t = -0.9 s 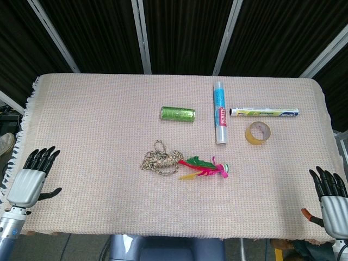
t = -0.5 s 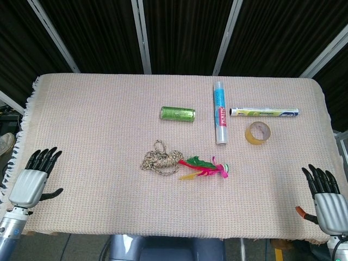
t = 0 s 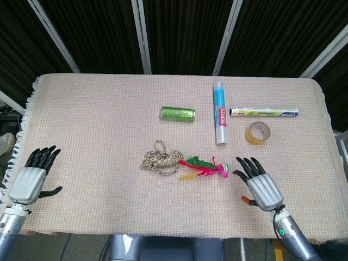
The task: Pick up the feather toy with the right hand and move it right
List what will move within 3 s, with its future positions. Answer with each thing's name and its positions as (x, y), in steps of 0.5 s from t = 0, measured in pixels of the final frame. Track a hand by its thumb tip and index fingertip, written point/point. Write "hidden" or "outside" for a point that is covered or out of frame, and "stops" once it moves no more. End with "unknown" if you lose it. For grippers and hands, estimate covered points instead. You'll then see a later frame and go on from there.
colorful feather toy: (206, 169) (206, 169) (206, 169) (206, 169) (210, 165) (233, 154) (253, 163)
left robot hand: (61, 188)/(60, 150) (59, 185)/(57, 147) (58, 184)/(55, 147) (57, 183)/(53, 146) (56, 183)/(53, 146) (60, 185)/(57, 148) (64, 187)/(62, 150)
right robot hand: (243, 198)/(233, 172) (212, 194)/(201, 172) (205, 185)/(196, 168) (198, 178)/(193, 169) (204, 171)/(201, 166) (233, 158)/(229, 150) (257, 163)/(251, 139)

